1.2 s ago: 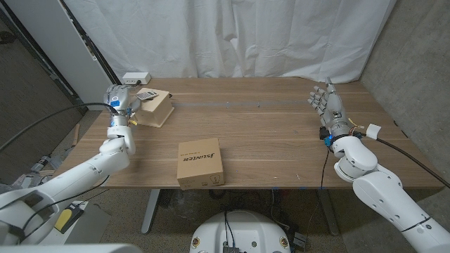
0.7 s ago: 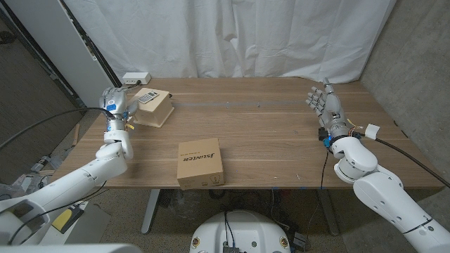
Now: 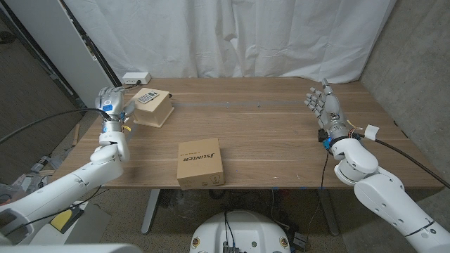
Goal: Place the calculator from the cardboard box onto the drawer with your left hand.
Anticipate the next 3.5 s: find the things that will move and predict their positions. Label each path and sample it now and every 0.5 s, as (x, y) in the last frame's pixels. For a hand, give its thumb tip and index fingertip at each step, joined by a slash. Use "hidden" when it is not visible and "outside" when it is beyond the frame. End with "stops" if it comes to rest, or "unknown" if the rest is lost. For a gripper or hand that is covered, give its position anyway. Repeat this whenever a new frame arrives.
left robot hand: (134, 100)/(125, 89) (134, 99)/(126, 86) (136, 96)/(128, 82) (140, 92)/(132, 79) (145, 88)/(138, 77) (150, 82)/(144, 74) (154, 76)/(149, 73) (156, 72)/(151, 71)

